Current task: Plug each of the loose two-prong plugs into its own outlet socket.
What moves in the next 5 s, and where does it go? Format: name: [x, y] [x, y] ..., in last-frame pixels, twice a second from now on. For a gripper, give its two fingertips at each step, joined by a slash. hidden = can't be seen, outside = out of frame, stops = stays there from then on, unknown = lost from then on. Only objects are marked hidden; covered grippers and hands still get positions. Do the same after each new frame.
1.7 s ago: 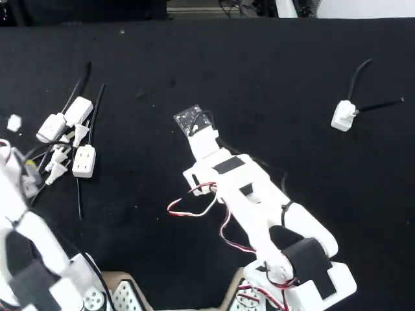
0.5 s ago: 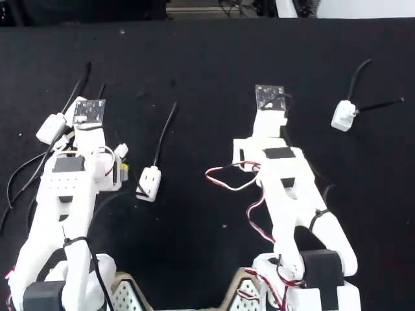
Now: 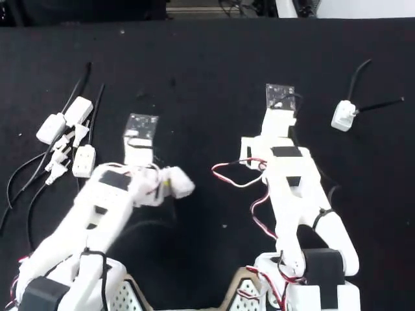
white outlet socket with black cord: [179, 181] [181, 184] [182, 186] [182, 190] [186, 185] [204, 161] stops
left gripper: [170, 184]/[162, 176] [162, 169]/[144, 169] [156, 159]/[130, 164] [160, 172]/[138, 171] [186, 190]/[174, 180] [210, 168]/[193, 158] [114, 146]/[88, 139] [69, 168]/[49, 157] [68, 184]/[47, 167] [67, 183]/[49, 168] [65, 178]/[50, 168]
right gripper: [265, 143]/[276, 141] [265, 143]/[276, 141] [265, 143]/[276, 141] [266, 142]/[277, 141] [275, 139]/[287, 139] stops

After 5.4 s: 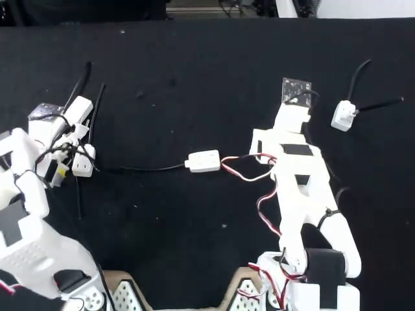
white two-prong plug with black cord: [54, 170] hidden hidden hidden [176, 176] [176, 176] hidden hidden hidden [176, 176] hidden
left gripper: [63, 175]/[51, 167] [61, 174]/[50, 167] [59, 173]/[49, 166] [135, 169]/[124, 163] [165, 173]/[143, 166] [142, 171]/[113, 166] [125, 164]/[95, 164] [112, 157]/[83, 160] [107, 154]/[78, 159] stops
right gripper: [275, 137]/[287, 137] [272, 137]/[284, 137] [269, 137]/[281, 136] [277, 137]/[289, 138] [274, 138]/[285, 139] [247, 148]/[260, 146] [214, 164]/[230, 158] [183, 179]/[200, 169] [171, 185]/[189, 172] stops

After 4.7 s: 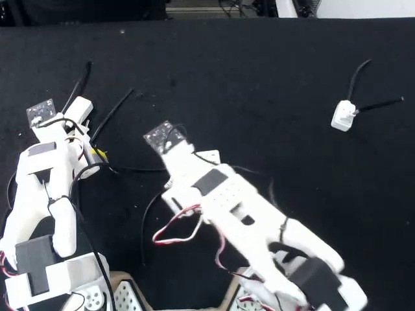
white two-prong plug with black cord: [176, 176] hidden hidden hidden hidden hidden hidden hidden hidden [250, 164] [252, 163]
right gripper: [175, 187]/[191, 174] [169, 187]/[185, 173] [168, 185]/[184, 172] [171, 182]/[186, 170] [172, 178]/[188, 168] [173, 174]/[190, 166] [174, 172]/[186, 165] [175, 156]/[185, 149] [199, 151]/[209, 144] [239, 160]/[248, 154] [250, 162]/[259, 157]

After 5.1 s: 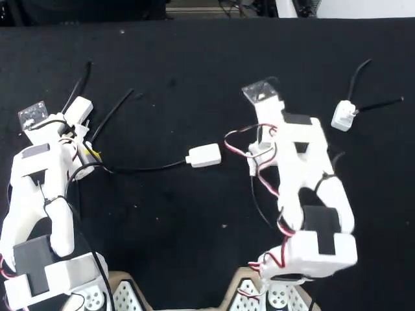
white outlet socket with black cord: [204, 155] [204, 155] [204, 155] [202, 156] [196, 159] [191, 161] stops
white two-prong plug with black cord: [252, 163] [237, 165] [235, 165] hidden hidden hidden hidden hidden hidden hidden hidden
right gripper: [250, 162]/[260, 157] [233, 164]/[243, 158] [231, 163]/[241, 157] [226, 168]/[236, 161] [224, 174]/[233, 167] [242, 167]/[251, 160] [259, 168]/[266, 158] [249, 209]/[255, 200] [248, 203]/[254, 194] [247, 197]/[253, 188] [244, 195]/[250, 185]

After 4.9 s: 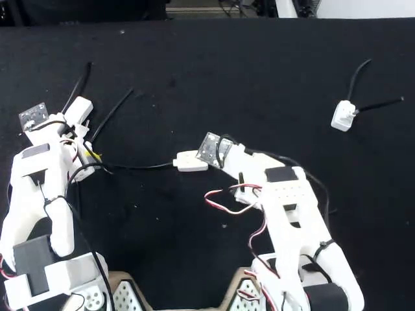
left gripper: [102, 155]/[73, 160] [102, 155]/[73, 160] [102, 155]/[73, 160] [102, 155]/[73, 160] [102, 155]/[73, 160] [102, 155]/[73, 160] [102, 155]/[73, 160] [102, 155]/[73, 160] [102, 155]/[73, 160] [102, 155]/[73, 160] [118, 159]/[87, 161]
right gripper: [246, 192]/[253, 183] [235, 206]/[240, 196] [232, 219]/[237, 209] [231, 221]/[236, 212] [231, 235]/[235, 224] [234, 229]/[238, 219] [237, 224]/[241, 214] [233, 217]/[238, 207] [227, 205]/[233, 195] [240, 180]/[247, 172] [225, 174]/[233, 167]

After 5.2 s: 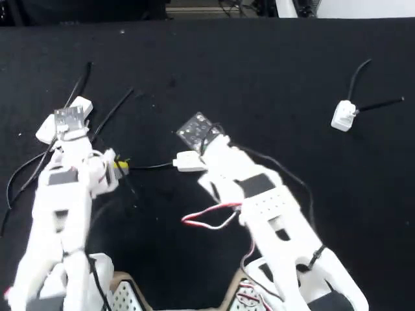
white two-prong plug with black cord: hidden hidden hidden hidden [158, 190] [162, 190] [169, 186] hidden hidden [207, 151] [207, 148]
left gripper: [128, 161]/[96, 162] [136, 160]/[102, 161] [144, 160]/[108, 160] [151, 164]/[116, 162] [153, 164]/[118, 161] [150, 163]/[115, 160] [132, 157]/[96, 161] [128, 156]/[92, 161] [132, 159]/[97, 163] [136, 159]/[101, 163] [136, 159]/[101, 163]
right gripper: [209, 178]/[217, 170] [183, 179]/[190, 171] [156, 179]/[164, 172] [150, 184]/[158, 176] [156, 196]/[163, 187] [160, 196]/[167, 187] [167, 192]/[174, 183] [185, 170]/[193, 163] [204, 150]/[214, 145] stops

